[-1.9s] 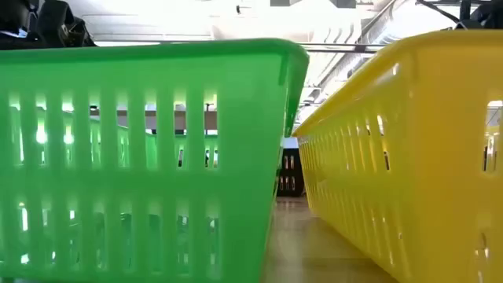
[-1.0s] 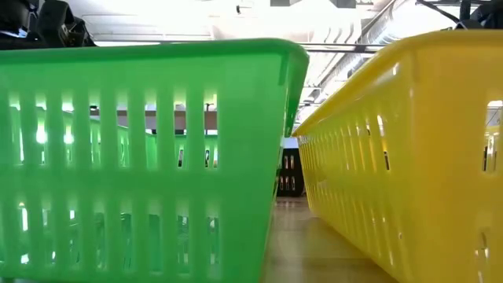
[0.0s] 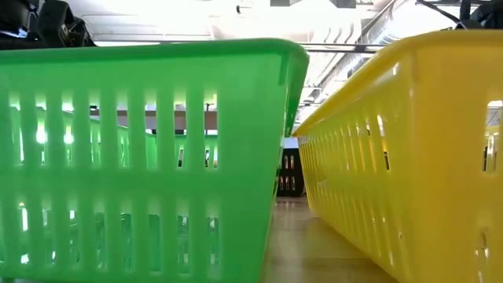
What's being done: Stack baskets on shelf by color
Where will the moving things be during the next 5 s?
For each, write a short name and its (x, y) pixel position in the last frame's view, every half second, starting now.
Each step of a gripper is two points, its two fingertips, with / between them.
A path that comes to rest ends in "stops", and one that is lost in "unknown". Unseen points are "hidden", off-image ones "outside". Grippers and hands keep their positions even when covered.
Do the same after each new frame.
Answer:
robot's left gripper: (137, 74)/(135, 66) (137, 74)/(135, 66) (137, 74)/(135, 66) (138, 75)/(138, 59) outside (137, 16)/(127, 0) (129, 64)/(118, 52) (106, 108)/(89, 100) (94, 143)/(76, 138) (85, 155)/(66, 152) (88, 159)/(80, 158)

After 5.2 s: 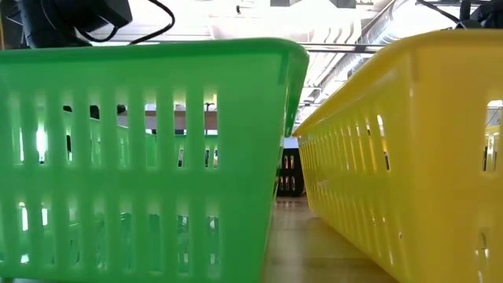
green plastic basket: (94, 170) (128, 121) (123, 87) (110, 66) (107, 79) (105, 92) stops
robot's left gripper: (84, 154)/(83, 154) (111, 84)/(111, 84) (118, 49)/(117, 49) (104, 54)/(104, 54) (100, 74)/(100, 74) (99, 86)/(98, 86) (98, 90)/(97, 90) (99, 88)/(94, 89) (109, 68)/(106, 69) (122, 51)/(121, 49) (145, 20)/(144, 13)

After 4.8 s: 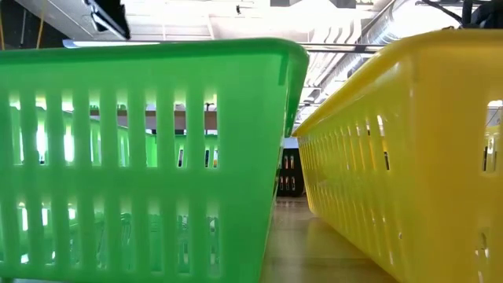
black plastic basket: (286, 172) (286, 172) (286, 172) (286, 172) (286, 172) (286, 172) (286, 172) (286, 172) (286, 172) (285, 171) (254, 130)
robot's left gripper: (130, 37)/(130, 32) (152, 5)/outside (142, 16)/(142, 7) (130, 21)/(128, 13) (109, 38)/(107, 32) (106, 41)/(102, 35) stops
robot's right gripper: (384, 95)/(384, 95) (384, 93)/(384, 93) (383, 45)/(383, 45) outside outside outside (290, 26)/(290, 39) (280, 118)/(282, 126) (273, 141)/(276, 145) (278, 163)/(281, 165) (272, 140)/(272, 140)

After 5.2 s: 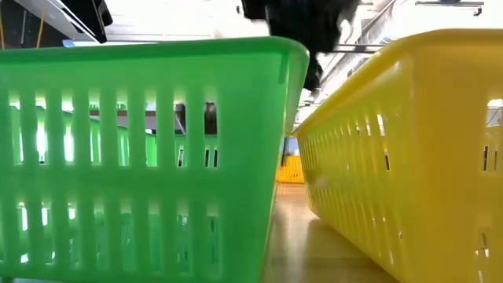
black plastic basket: (234, 102) (206, 42) (206, 33) (222, 59) (226, 74) (230, 89) (231, 93) stops
robot's left gripper: (105, 42)/(102, 36) (106, 42)/(102, 36) (108, 43)/(106, 37) (108, 44)/(106, 38) (108, 44)/(106, 38) (105, 42)/(103, 36) (105, 42)/(103, 36) (105, 42)/(103, 36) (105, 42)/(103, 36) (105, 42)/(103, 36) (90, 39)/(87, 25)
robot's right gripper: (247, 93)/(247, 93) outside (216, 21)/(216, 21) (224, 62)/(224, 62) (225, 81)/(225, 81) (229, 93)/(229, 93) (229, 93)/(229, 93) (227, 92)/(228, 92) (225, 91)/(227, 90) (223, 71)/(225, 71) (225, 39)/(227, 40)

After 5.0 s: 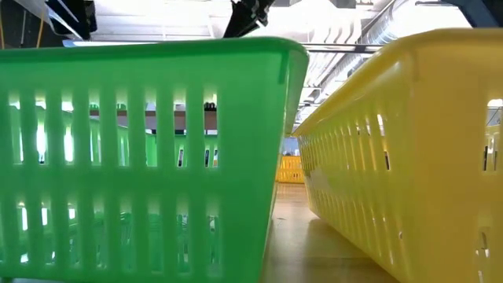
yellow plastic basket: hidden hidden hidden hidden hidden hidden hidden hidden (34, 36) (96, 38) (138, 54)
robot's left gripper: (86, 37)/(83, 22) outside outside outside outside outside outside outside outside (86, 33)/(86, 33) (135, 42)/(135, 42)
robot's right gripper: (226, 38)/(228, 39) (229, 18)/(231, 20) (231, 19)/(234, 22) (231, 16)/(234, 19) (232, 16)/(235, 20) (232, 17)/(236, 20) (233, 17)/(236, 21) (237, 21)/(240, 24) (246, 29)/(249, 31) (251, 35)/(254, 37) (255, 41)/(258, 43)

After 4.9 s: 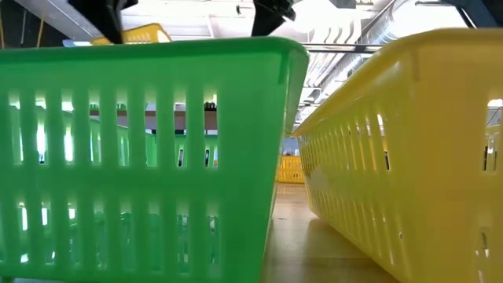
yellow plastic basket: (134, 52) (151, 60) hidden hidden hidden (163, 94) stops
robot's left gripper: (124, 48)/(124, 48) (144, 51)/(144, 51) (152, 68)/(152, 68) (156, 83)/(156, 83) (153, 91)/(153, 91) (153, 92)/(151, 92) (154, 78)/(149, 79) (155, 52)/(150, 50) (151, 31)/(145, 28) stops
robot's right gripper: (254, 40)/(257, 41) (257, 44)/(260, 45) (257, 44)/(260, 45) (257, 44)/(260, 45) (258, 45)/(261, 46) (258, 45)/(261, 46) (260, 40)/(263, 41) (281, 26)/(283, 29) (318, 43)/(318, 47) (396, 59)/(393, 62) (458, 73)/(450, 77)

